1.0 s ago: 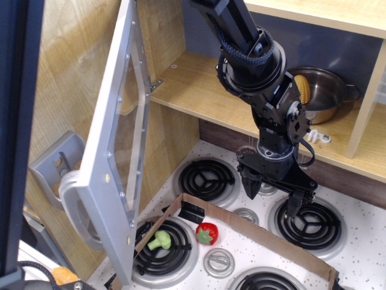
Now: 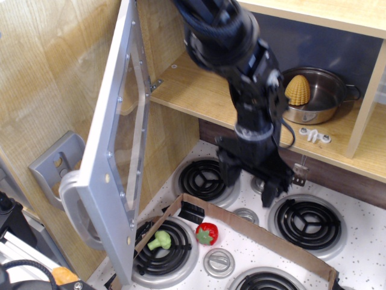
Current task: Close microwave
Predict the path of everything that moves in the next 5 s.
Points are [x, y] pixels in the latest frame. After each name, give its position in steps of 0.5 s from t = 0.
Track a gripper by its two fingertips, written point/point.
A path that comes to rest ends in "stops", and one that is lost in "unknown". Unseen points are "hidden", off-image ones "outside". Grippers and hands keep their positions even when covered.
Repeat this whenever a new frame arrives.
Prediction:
grey microwave door: [113, 154] [113, 154] [113, 154] [113, 154] [113, 154] [113, 154] [113, 154] [117, 154] [138, 152] [203, 129] [242, 101]
black robot gripper: [229, 184]/[267, 206] [203, 143]/[239, 168] [175, 96]/[209, 125] [138, 68]/[168, 103] [101, 43]/[125, 83] [67, 49]/[90, 91] [39, 59]/[62, 101] [45, 89]/[68, 126] [83, 94]/[109, 126] [150, 97]/[178, 129] [190, 101]/[219, 129]

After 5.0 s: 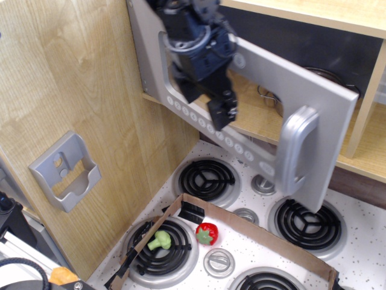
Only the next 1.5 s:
grey microwave door: [242, 101] [252, 85] [255, 79] [255, 79]
black robot gripper: [190, 101]/[219, 129] [220, 80]/[248, 109] [233, 71]/[259, 98] [233, 71]/[259, 99]

